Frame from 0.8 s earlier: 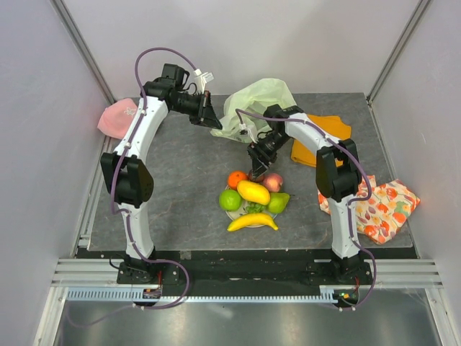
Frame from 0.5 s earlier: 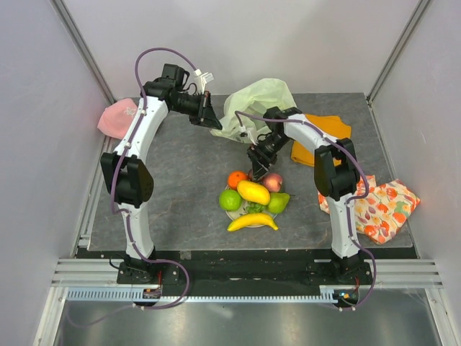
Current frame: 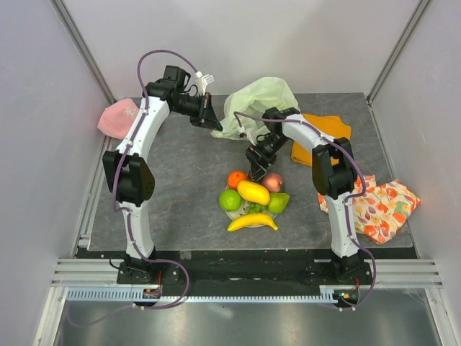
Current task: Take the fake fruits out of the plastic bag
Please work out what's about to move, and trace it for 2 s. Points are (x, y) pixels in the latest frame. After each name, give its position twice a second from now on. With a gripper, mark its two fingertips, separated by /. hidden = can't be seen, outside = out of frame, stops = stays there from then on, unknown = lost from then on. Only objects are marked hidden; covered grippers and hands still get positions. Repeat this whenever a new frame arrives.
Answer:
pale green plastic bag: (258, 109) (260, 107) (251, 106) (235, 108) (221, 110)
robot's left gripper: (223, 129)/(223, 129) (223, 131)/(223, 131) (222, 123)/(222, 123) (184, 99)/(185, 99) (159, 100)/(179, 100)
robot's right gripper: (253, 182)/(259, 173) (252, 176)/(258, 166) (250, 163)/(257, 151) (258, 132)/(272, 113) (280, 121)/(305, 111)

